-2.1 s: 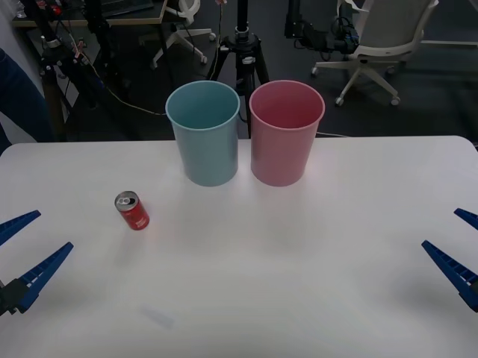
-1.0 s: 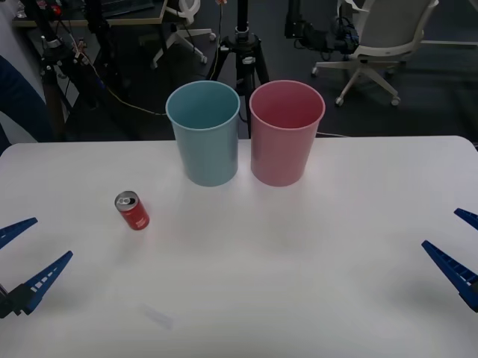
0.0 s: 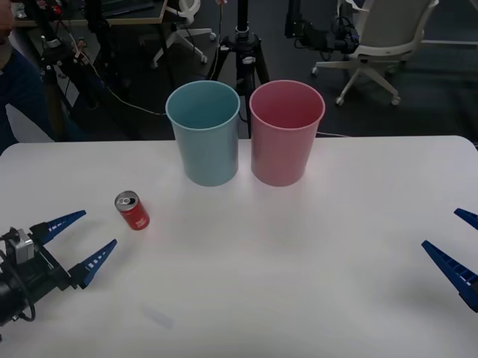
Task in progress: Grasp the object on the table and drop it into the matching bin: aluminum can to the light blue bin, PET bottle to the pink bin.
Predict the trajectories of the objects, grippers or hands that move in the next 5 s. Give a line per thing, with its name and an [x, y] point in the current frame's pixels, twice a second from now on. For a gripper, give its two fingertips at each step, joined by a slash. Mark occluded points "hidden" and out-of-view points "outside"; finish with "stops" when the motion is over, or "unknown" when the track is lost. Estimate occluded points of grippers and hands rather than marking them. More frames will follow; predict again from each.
red aluminum soda can: [132, 210] [132, 210] [132, 210] [132, 210] [132, 210] [130, 210] [125, 210] [112, 210] [98, 202] [89, 164] [95, 114]
robot's left gripper: [114, 241]/[85, 214] [133, 229]/[104, 204] [145, 224]/[115, 201] [150, 217]/[119, 196] [152, 211]/[122, 192] [142, 203]/[135, 199] [141, 202]/[139, 201] [126, 205]/[124, 203] [108, 195]/[106, 193] [112, 162]/[110, 160] [108, 102]/[106, 99]

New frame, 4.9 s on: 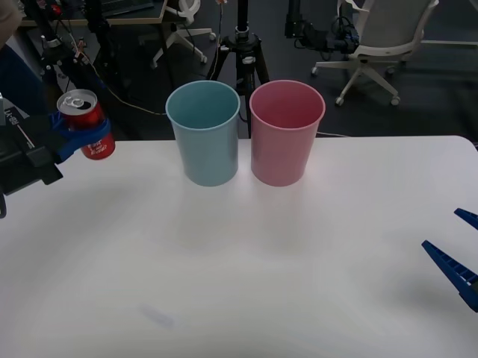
red aluminum soda can: [86, 124] [119, 87] [164, 69] [185, 57] [192, 59] [194, 61] hidden hidden hidden hidden hidden
robot's left gripper: [105, 117]/[103, 115] [137, 78]/[134, 75] [183, 59]/[181, 58] [200, 47]/[198, 45] [205, 50]/[203, 48] [207, 53]/[205, 51] [214, 57]/[199, 49] [225, 62]/[191, 44] [228, 63]/[193, 44] [212, 63]/[179, 41] [186, 87]/[155, 59]

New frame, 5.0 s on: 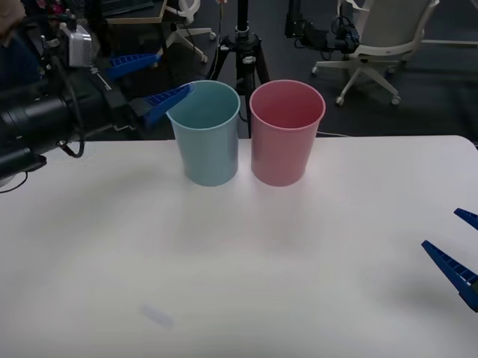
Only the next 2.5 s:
robot's left gripper: [186, 87]/[155, 59] [161, 120]/[131, 91] [132, 165]/[101, 139] [118, 206]/[87, 180] [92, 254]/[62, 224] [73, 263]/[42, 233]

